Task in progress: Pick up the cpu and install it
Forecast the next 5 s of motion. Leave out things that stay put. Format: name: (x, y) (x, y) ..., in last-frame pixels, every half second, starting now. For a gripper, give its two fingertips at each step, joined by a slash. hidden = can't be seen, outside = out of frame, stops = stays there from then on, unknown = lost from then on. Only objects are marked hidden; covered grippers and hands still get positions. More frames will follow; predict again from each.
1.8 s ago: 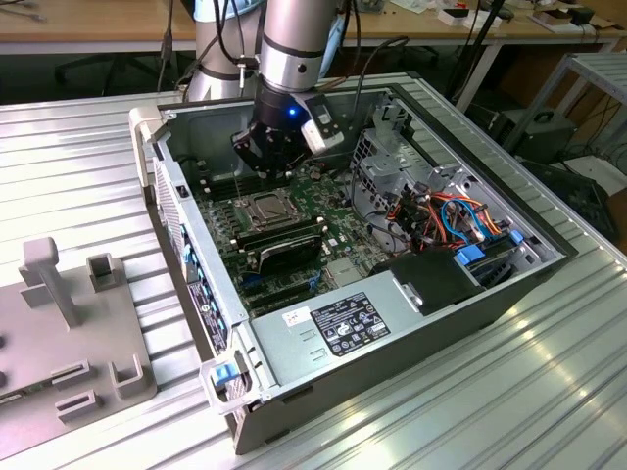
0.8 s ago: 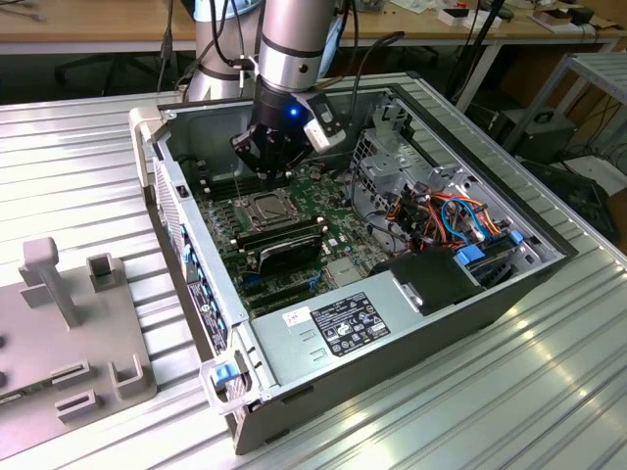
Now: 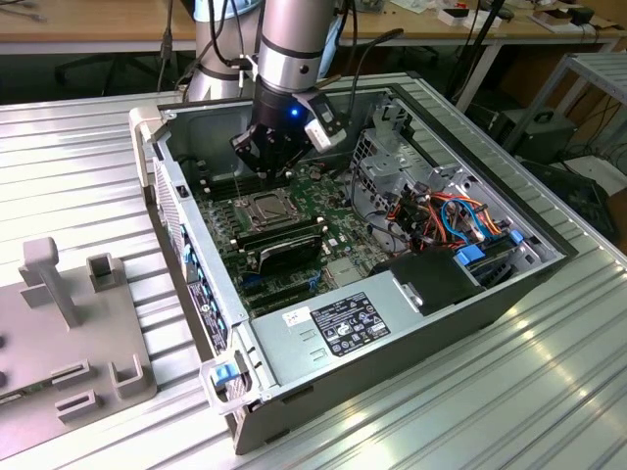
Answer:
gripper: (267, 186)/(267, 186) (264, 187)/(263, 187) (259, 188)/(259, 188) (256, 188)/(256, 188) (258, 183)/(258, 183) (260, 178)/(259, 178) (260, 177)/(260, 177) (260, 177)/(260, 177) (260, 177)/(259, 177) (254, 179)/(254, 179) (248, 180)/(248, 180)

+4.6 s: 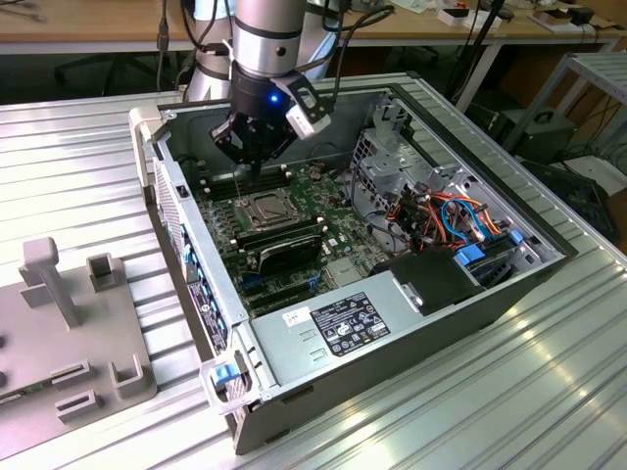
gripper: (253, 179)/(252, 179) (246, 180)/(246, 180) (237, 182)/(237, 182) (231, 183)/(231, 183) (230, 181)/(229, 181) (228, 177)/(228, 177) (227, 176)/(226, 176) (226, 174)/(225, 174) (230, 174)/(230, 174) (234, 173)/(234, 173) (235, 173)/(235, 173)

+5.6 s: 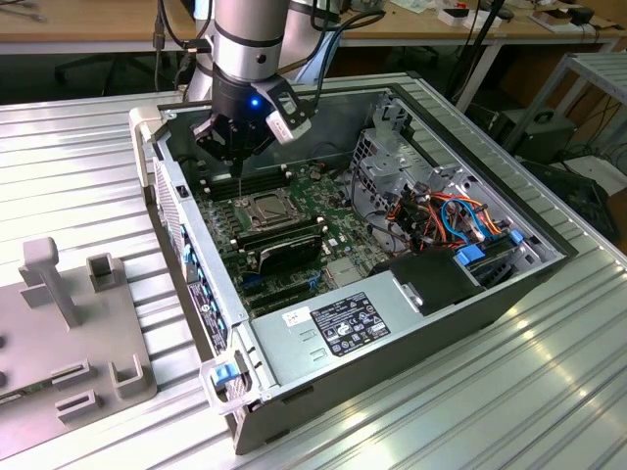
metal CPU socket lever: (240, 180) (247, 182) (254, 183) stops
gripper: (235, 173)/(235, 173) (238, 172)/(238, 172) (242, 172)/(242, 172) (243, 172)/(242, 172) (243, 172)/(243, 172) (244, 172)/(243, 172) (244, 172)/(244, 172) (248, 171)/(247, 172) (251, 172)/(251, 173) (255, 174)/(255, 174) (257, 174)/(257, 174)

